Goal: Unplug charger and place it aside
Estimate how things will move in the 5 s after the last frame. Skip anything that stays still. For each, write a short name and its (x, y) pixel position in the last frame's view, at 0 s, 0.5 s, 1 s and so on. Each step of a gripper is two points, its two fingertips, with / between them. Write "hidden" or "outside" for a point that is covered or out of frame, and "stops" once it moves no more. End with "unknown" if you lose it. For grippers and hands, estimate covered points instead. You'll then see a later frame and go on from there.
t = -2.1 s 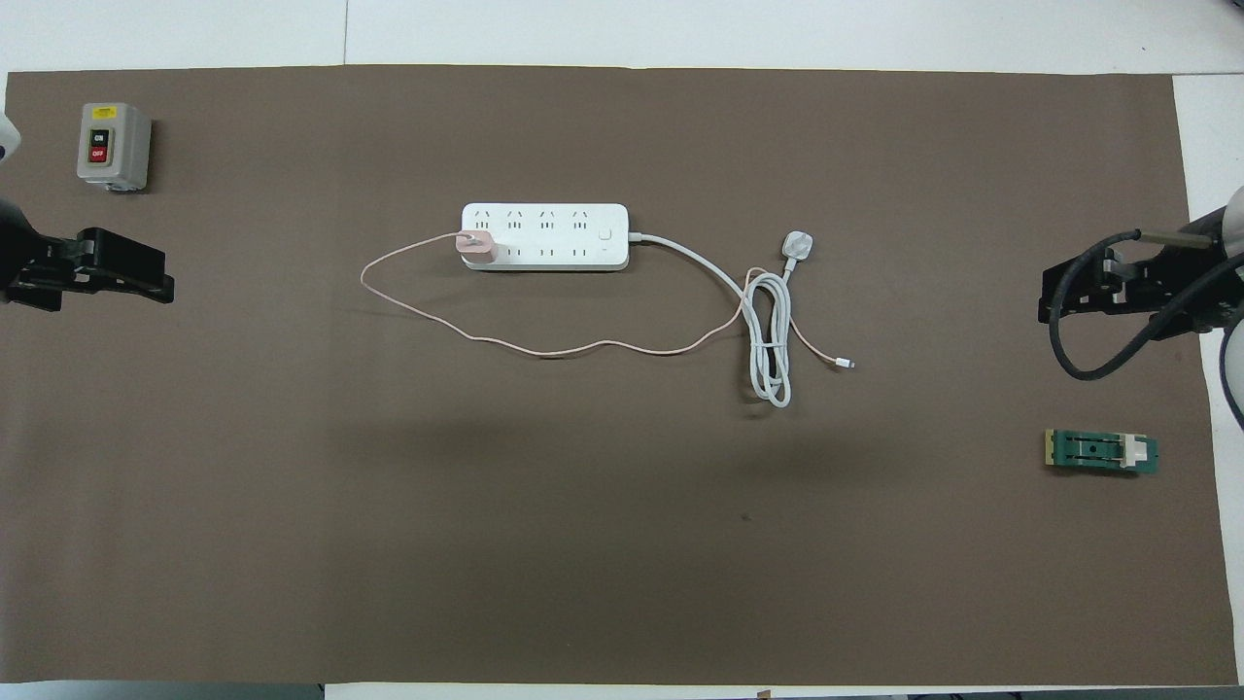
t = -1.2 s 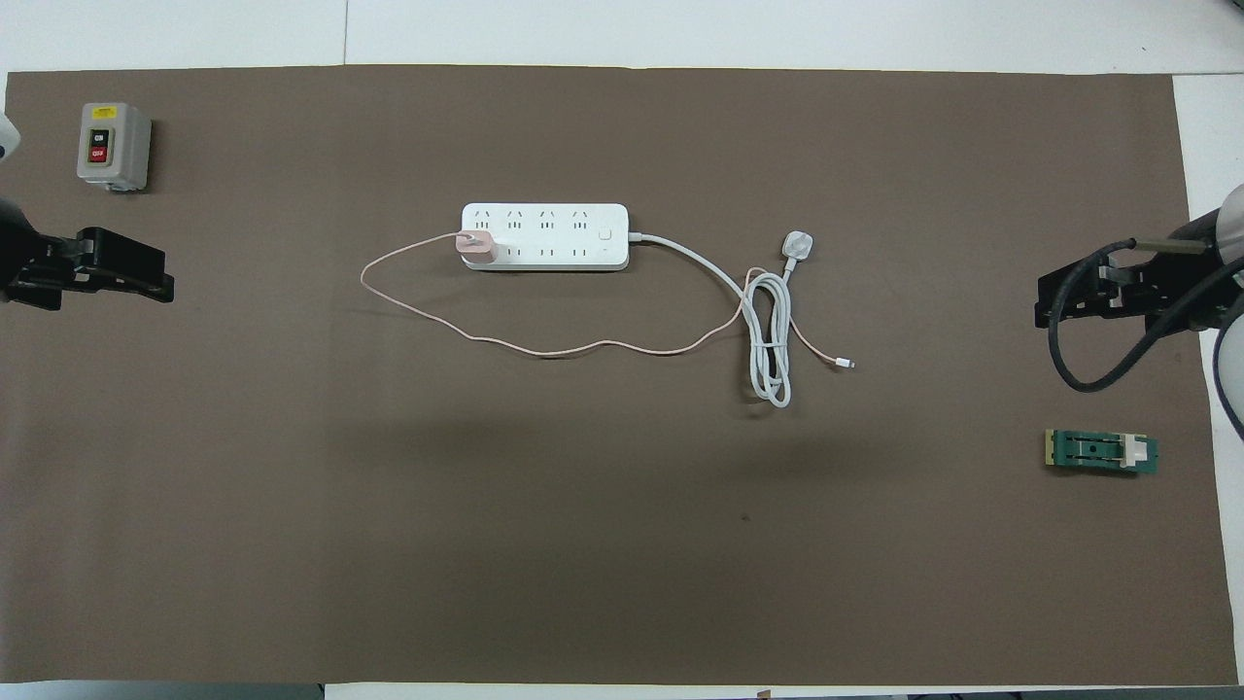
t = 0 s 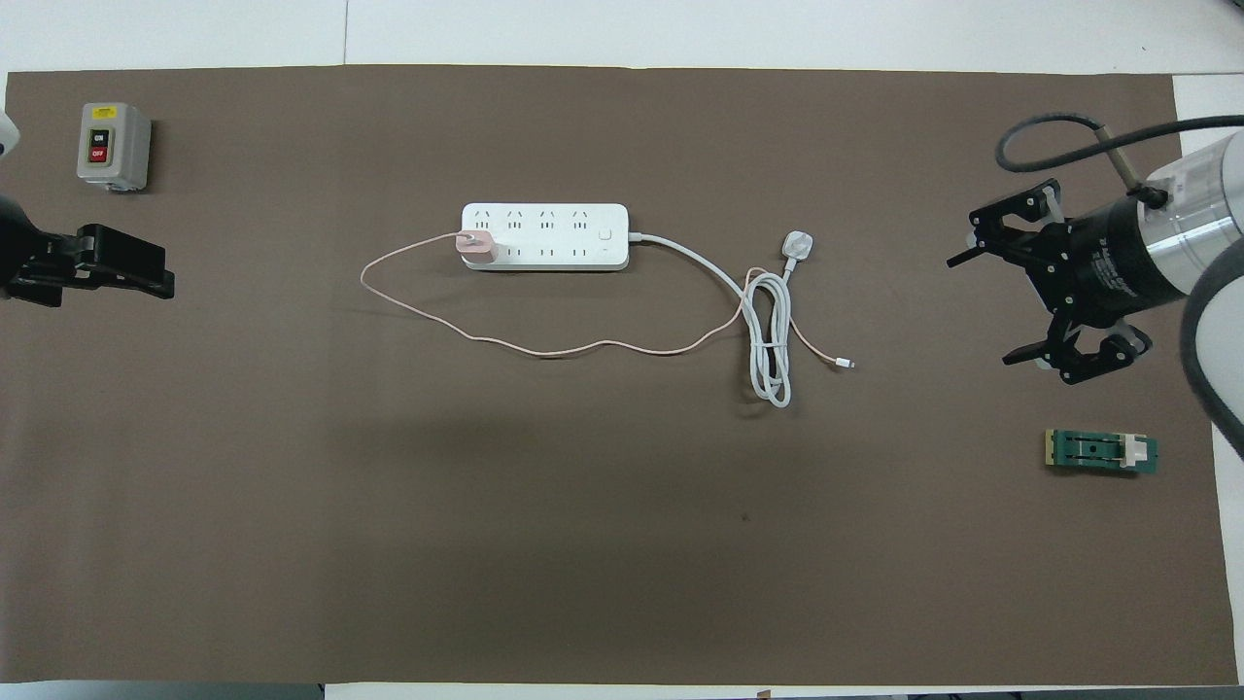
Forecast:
robot's left gripper: (164, 284)/(58, 294) (188, 259)/(86, 287) (200, 227)/(117, 295) (240, 196)/(197, 287) (310, 192)/(283, 278) (355, 182)/(346, 264) (384, 184)/(383, 262) (423, 182)/(423, 256) (449, 184)/(449, 256) (459, 188)/(457, 259) (459, 193)/(457, 263)
robot's right gripper: (990, 345)/(948, 254) (894, 315)/(877, 229) (785, 296)/(774, 221) (738, 286)/(733, 213) (712, 293)/(706, 222) (670, 288)/(666, 220) (634, 271)/(631, 204) (623, 266)/(621, 200) (612, 268)/(610, 202) stops

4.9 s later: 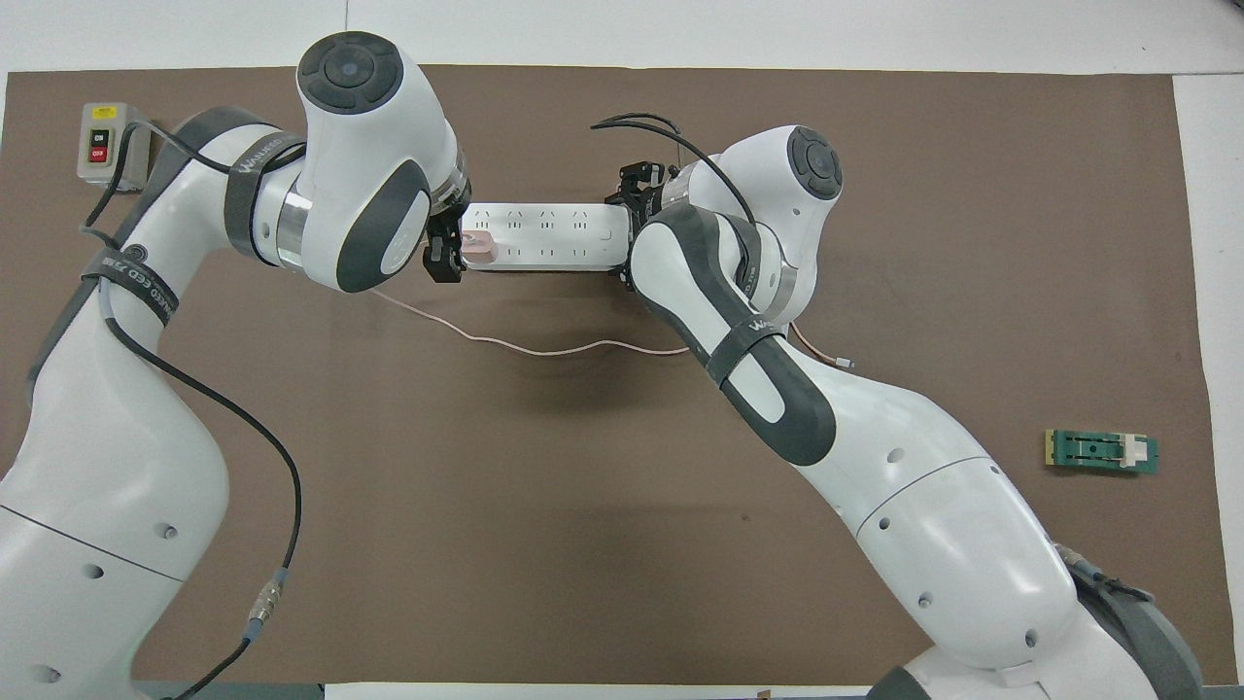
robot's left gripper: (457, 192)/(456, 262) (468, 197)/(466, 266) (472, 189)/(471, 258) (475, 190)/(472, 258) (468, 192)/(467, 260) (469, 199)/(469, 266) (471, 209)/(470, 273) (473, 219)/(472, 270) (475, 232)/(474, 254) stops

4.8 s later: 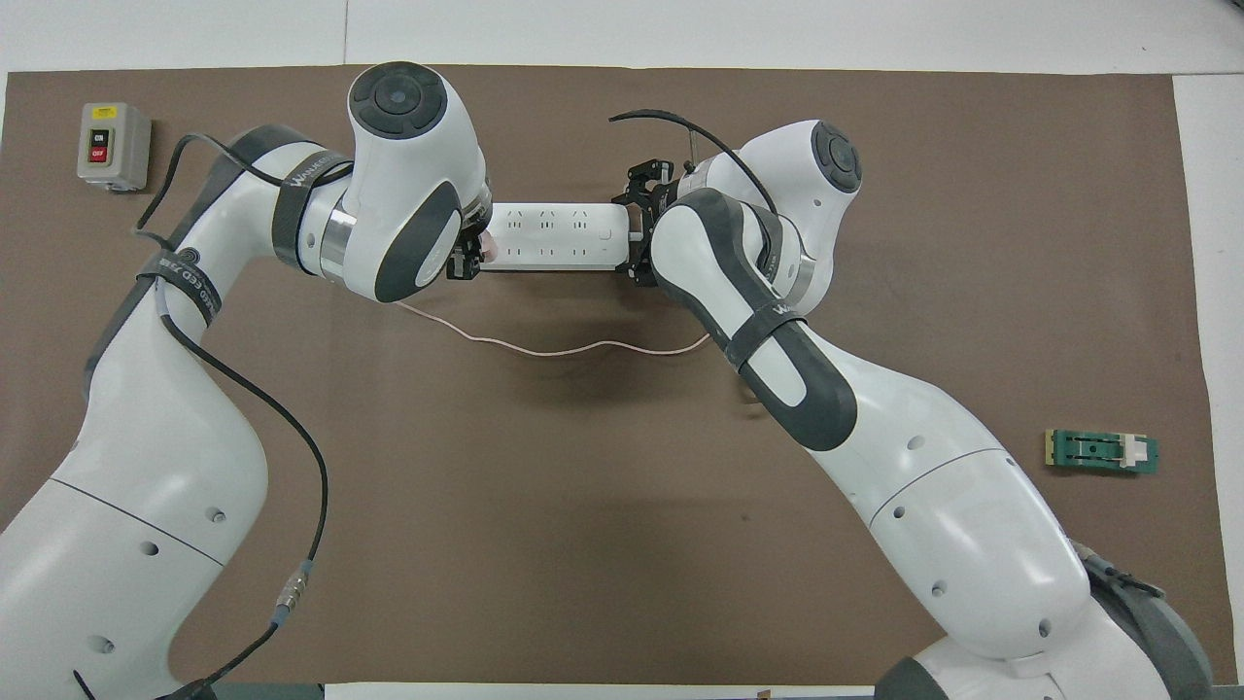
pink charger: (476, 245) (463, 231) (446, 216) (412, 204) (299, 224) (237, 292) (273, 364) (290, 387) (278, 400) stops
robot's left gripper: (475, 232)/(474, 254) (475, 230)/(473, 253) (436, 199)/(435, 224) (395, 187)/(388, 213) (290, 209)/(271, 233) (244, 289)/(218, 304) (279, 356)/(253, 365) (300, 387)/(277, 394) (259, 388)/(200, 410) (198, 347)/(126, 372) (79, 280)/outside
robot's right gripper: (620, 265)/(616, 205) (620, 265)/(616, 205) (620, 264)/(616, 205) (620, 264)/(617, 200) (623, 250)/(619, 182) (691, 260)/(674, 190) (882, 275)/(822, 223) (970, 283)/(888, 248) (1042, 301)/(947, 276) (1080, 323)/(980, 294) (1098, 312)/(998, 302)

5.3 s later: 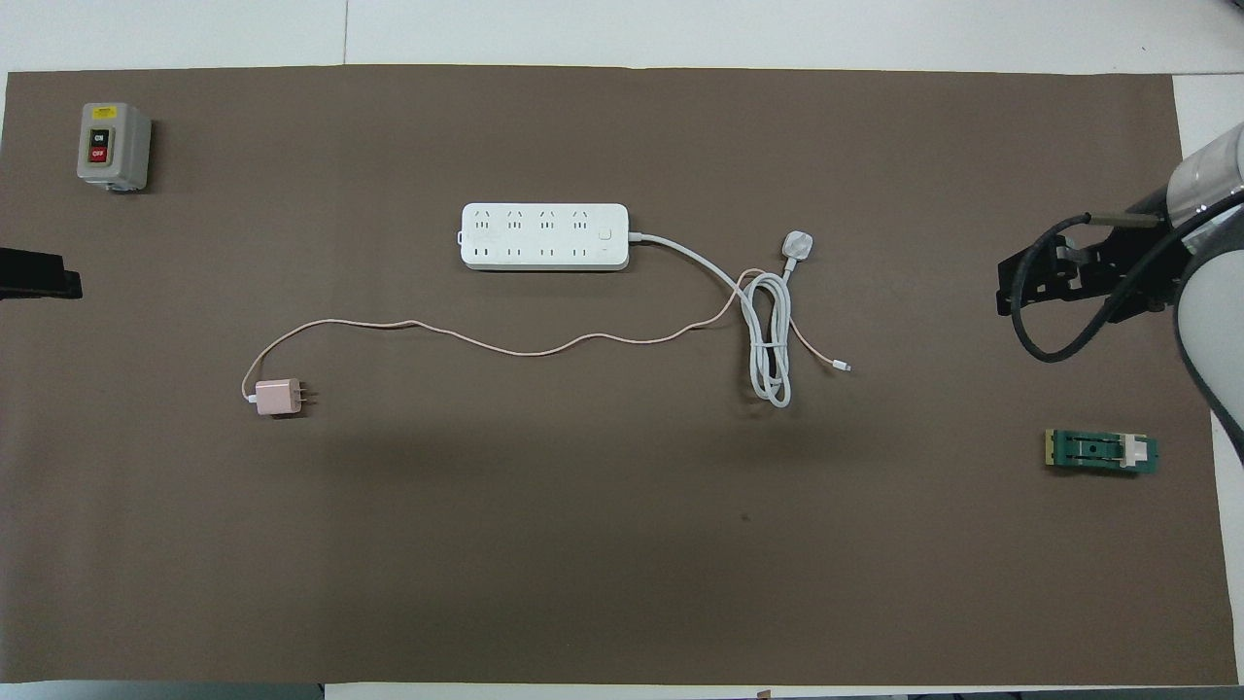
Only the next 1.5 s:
robot's left gripper: (85, 293)/outside (129, 293)/(18, 300) (157, 296)/(47, 299) (162, 304)/(51, 307)
robot's right gripper: (1126, 325)/(1023, 317) (1143, 328)/(1039, 321) (1173, 326)/(1065, 319) (1181, 329)/(1074, 323)

